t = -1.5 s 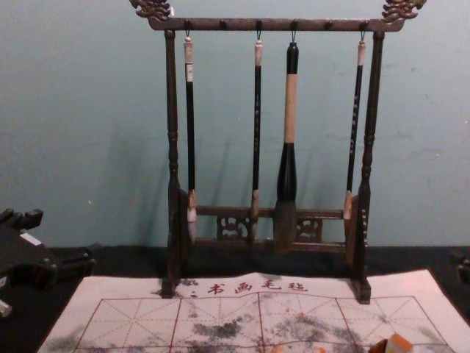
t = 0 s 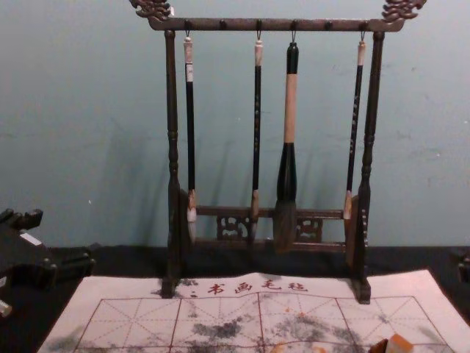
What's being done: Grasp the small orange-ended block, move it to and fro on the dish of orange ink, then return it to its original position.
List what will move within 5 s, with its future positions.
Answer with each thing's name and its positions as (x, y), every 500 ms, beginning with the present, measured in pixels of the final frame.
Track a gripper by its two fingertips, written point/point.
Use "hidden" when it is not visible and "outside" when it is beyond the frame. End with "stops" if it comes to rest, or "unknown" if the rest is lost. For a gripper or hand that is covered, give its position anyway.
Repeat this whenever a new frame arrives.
right gripper: (454, 260)/(469, 224) (454, 250)/(469, 216) (455, 240)/(469, 208) (431, 279)/(462, 238) (407, 327)/(451, 278) (406, 352)/(435, 311) (396, 352)/(424, 323) (391, 352)/(418, 323) (390, 352)/(416, 322) (385, 352)/(411, 325) (380, 352)/(403, 332)

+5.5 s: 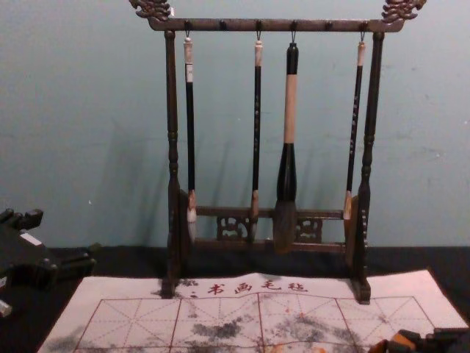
small orange-ended block: (397, 348) (398, 348) (403, 336) (405, 312) (395, 289) (378, 311) (361, 334) (347, 352) hidden hidden hidden
right gripper: (387, 351)/(402, 338) (389, 349)/(402, 338) (397, 331)/(410, 318) (403, 299)/(417, 285) (395, 277)/(408, 264) (377, 304)/(388, 294) (358, 331)/(367, 324) (342, 352)/(349, 348) (331, 352)/(340, 351) (323, 352)/(331, 352) (320, 352)/(329, 351)

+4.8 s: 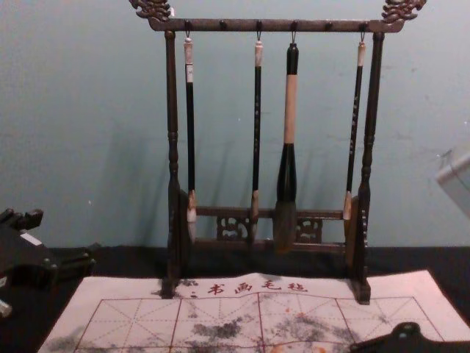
small orange-ended block: hidden (329, 352) hidden hidden hidden hidden (363, 351) hidden hidden hidden (363, 352)
right gripper: (319, 352)/(328, 352) (323, 352)/(331, 347) (340, 352)/(348, 350) (353, 352)/(362, 352) (347, 352)/(356, 352) (339, 352)/(348, 352) (352, 352)/(360, 348) (364, 352)/(372, 350) (361, 352)/(370, 352) (356, 352)/(365, 351) (356, 352)/(364, 348)

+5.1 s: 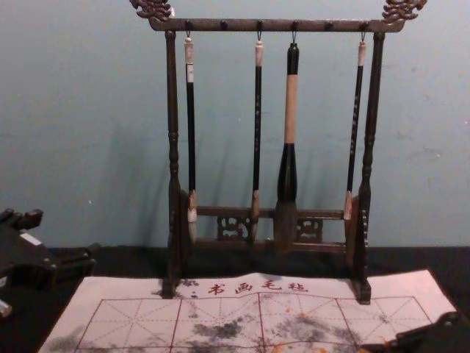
small orange-ended block: (363, 352) hidden hidden hidden hidden (366, 352) hidden (372, 346) (389, 332) (397, 331) (405, 329)
right gripper: (356, 352)/(364, 348) (371, 352)/(380, 352) (357, 352)/(366, 352) (344, 352)/(353, 352) (349, 352)/(358, 350) (361, 352)/(370, 349) (364, 352)/(372, 350) (363, 347)/(372, 334) (384, 321)/(395, 303) (392, 319)/(403, 302) (400, 318)/(411, 301)

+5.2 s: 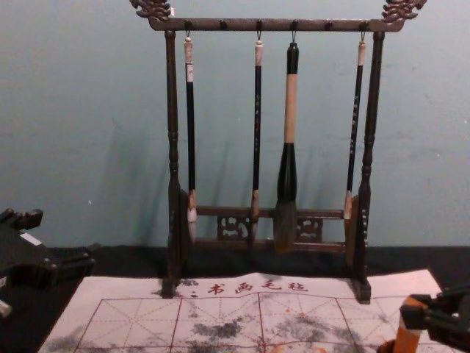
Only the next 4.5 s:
small orange-ended block: (408, 329) (405, 341) (402, 343) (399, 346) (404, 347) (408, 348) stops
right gripper: (403, 317)/(414, 300) (397, 332)/(408, 316) (395, 338)/(406, 321) (392, 341)/(403, 325) (387, 345)/(404, 322) (381, 349)/(404, 319) (393, 297)/(428, 270) (404, 246)/(453, 220) (422, 233)/(468, 206) (450, 279)/(469, 245)

